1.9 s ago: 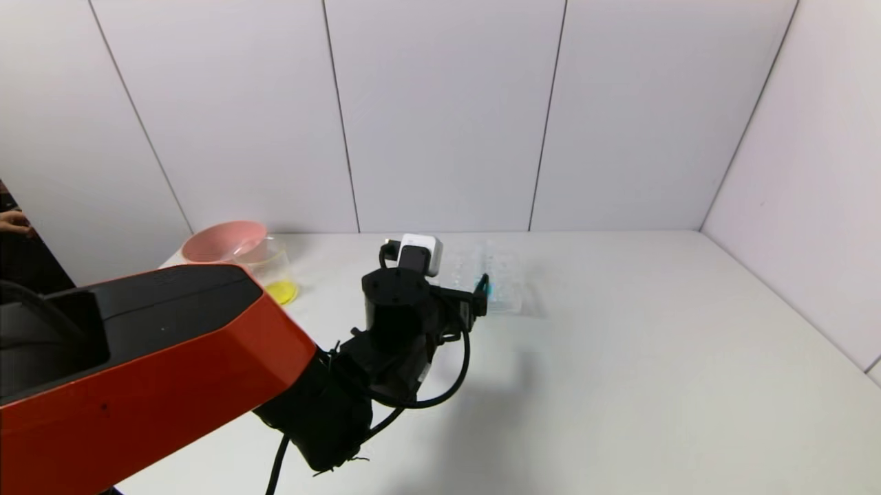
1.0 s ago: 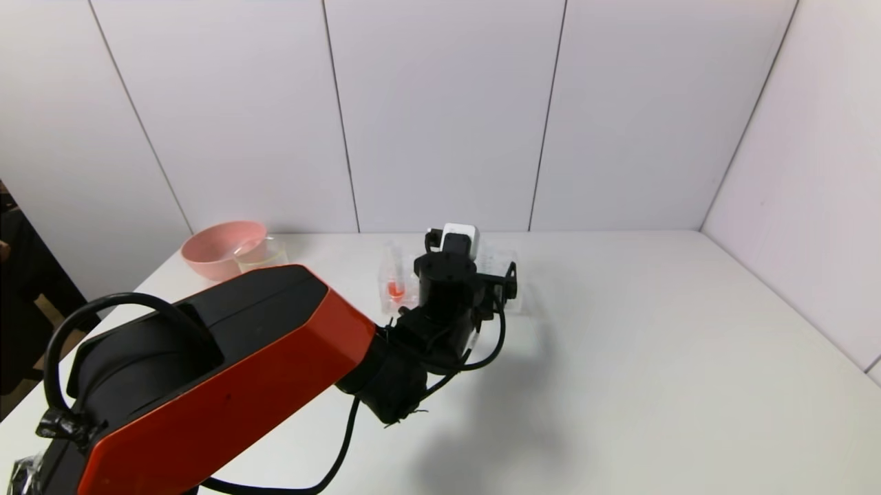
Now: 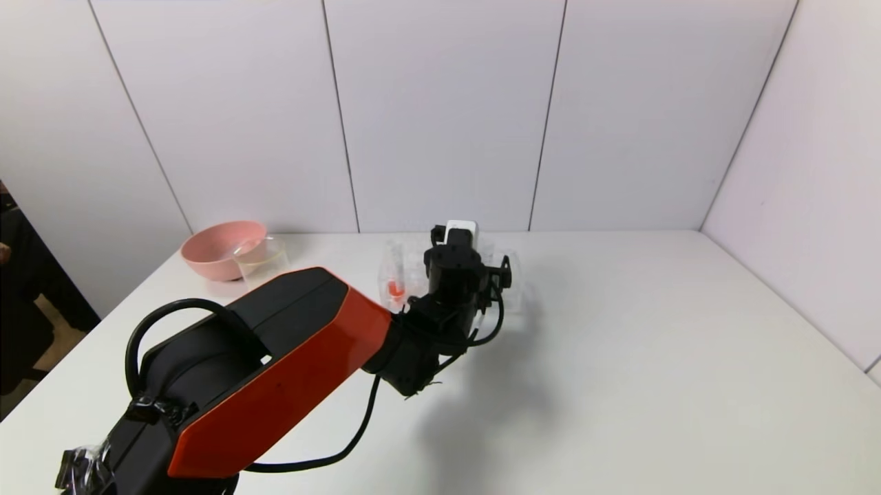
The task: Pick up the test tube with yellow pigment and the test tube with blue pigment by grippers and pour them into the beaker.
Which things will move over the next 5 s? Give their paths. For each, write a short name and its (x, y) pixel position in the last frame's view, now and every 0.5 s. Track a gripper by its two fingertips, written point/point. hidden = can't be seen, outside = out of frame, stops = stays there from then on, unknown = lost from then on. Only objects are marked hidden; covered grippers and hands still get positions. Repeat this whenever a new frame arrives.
test tube with blue pigment: (486, 271) hidden hidden hidden hidden hidden hidden hidden hidden hidden (210, 194)
robot's left gripper: (449, 249)/(505, 253) (460, 248)/(494, 251) (471, 247)/(485, 248) (470, 239)/(484, 240) (478, 230)/(492, 231) (488, 216)/(503, 217) (465, 197)/(481, 199) (393, 173)/(408, 174) (325, 161)/(341, 161) (258, 164)/(273, 163) (198, 174)/(213, 173)

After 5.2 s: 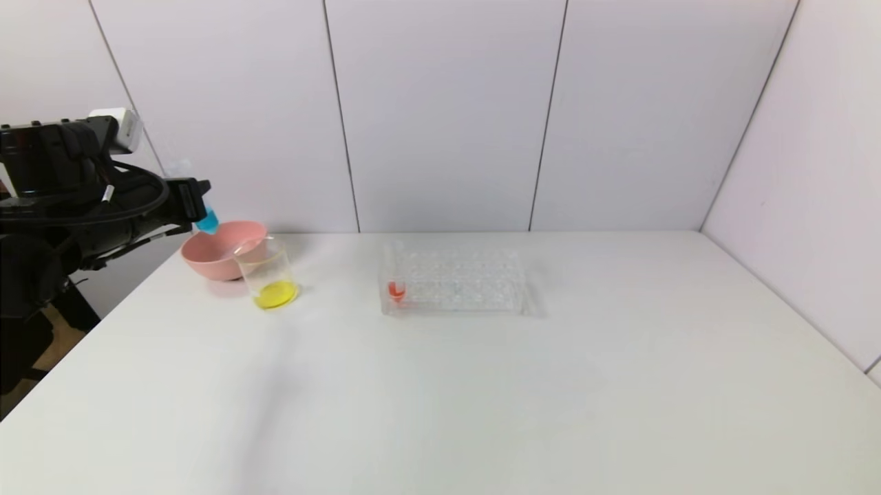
test tube with blue pigment: (194, 198) (183, 205) (175, 203) (156, 199) (138, 195) (162, 208) (182, 205) (183, 205) (183, 208) (186, 213) (188, 218)
robot's left gripper: (184, 178)/(200, 176) (170, 185)/(185, 184) (162, 186)/(178, 184) (156, 181)/(171, 181) (134, 178)/(147, 183) (162, 192)/(172, 199) (185, 188)/(193, 195) (189, 188)/(195, 198) (190, 193)/(194, 203) (192, 198)/(196, 210) (197, 204)/(199, 216)

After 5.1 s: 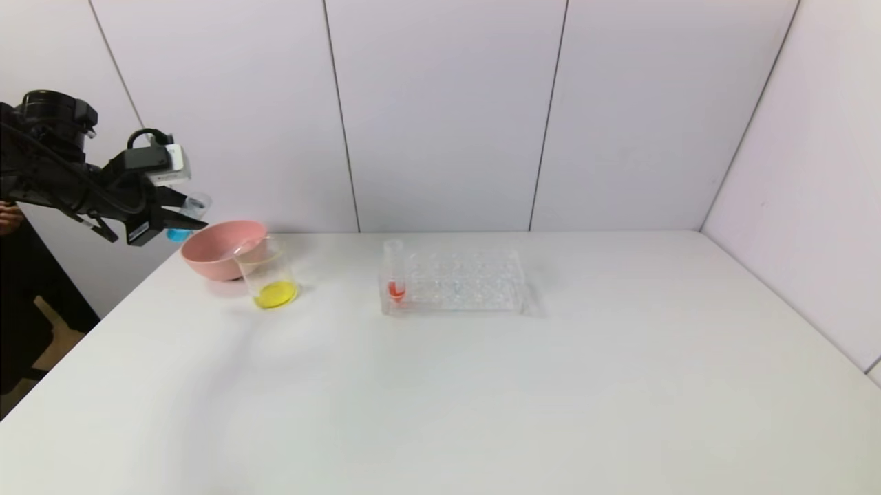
test tube with blue pigment: (189, 219) (189, 224) (190, 229) (190, 235) (192, 241) (196, 241) (198, 239) (202, 240) (206, 240) stops
robot's left gripper: (196, 204)/(199, 216) (193, 209)/(195, 221) (192, 217)/(193, 230) (197, 222)/(198, 234) (199, 227)/(199, 240) (203, 227)/(203, 240) (208, 226)/(207, 239) (209, 228)/(208, 241) stops

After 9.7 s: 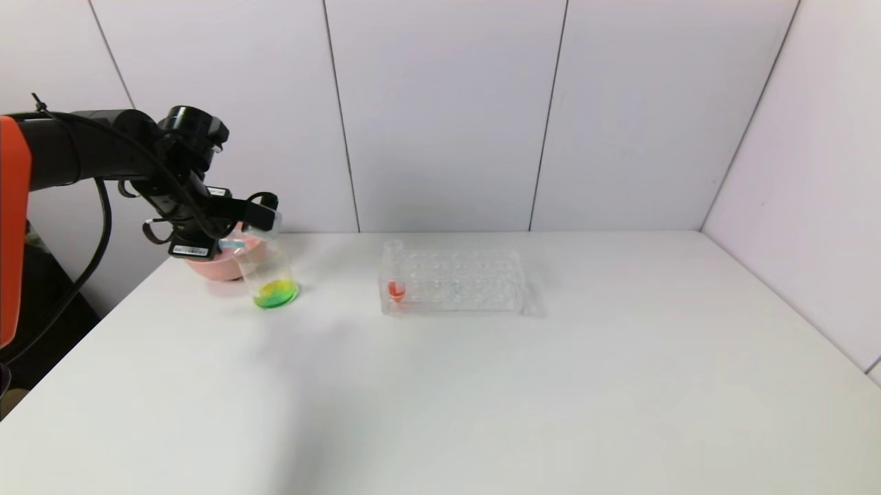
test tube with blue pigment: (224, 241) (226, 241) (227, 238) (228, 236) (229, 235) (227, 234) (220, 225) (227, 202) (207, 183) (199, 204) (212, 232)
robot's left gripper: (219, 227)/(217, 240) (220, 227)/(217, 240) (219, 225)/(216, 237) (222, 220)/(218, 233) (222, 220)/(218, 233) (220, 219)/(217, 232) (218, 217)/(220, 230) (230, 179)/(240, 186) (197, 164)/(209, 166) (194, 185)/(206, 185) (184, 186)/(220, 189)

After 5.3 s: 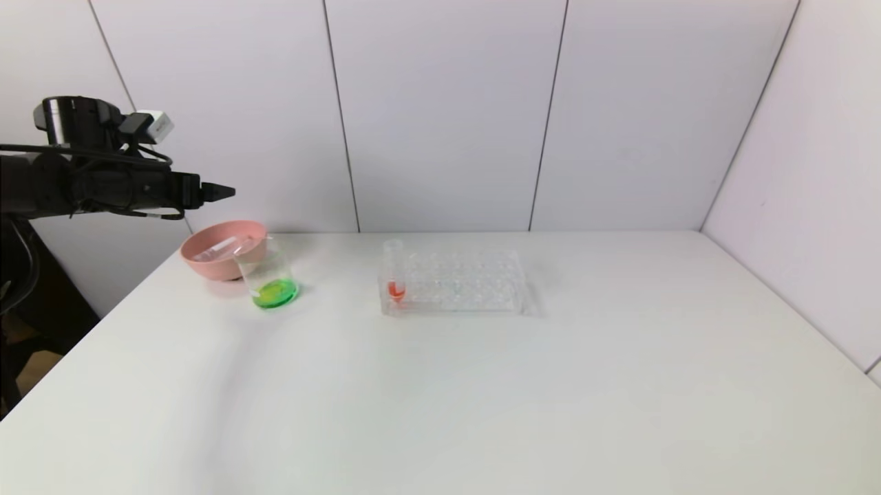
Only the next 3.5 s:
robot's left gripper: (172, 179)/(224, 183) (142, 141)/(203, 147) (42, 124)/(113, 143) outside outside outside outside outside

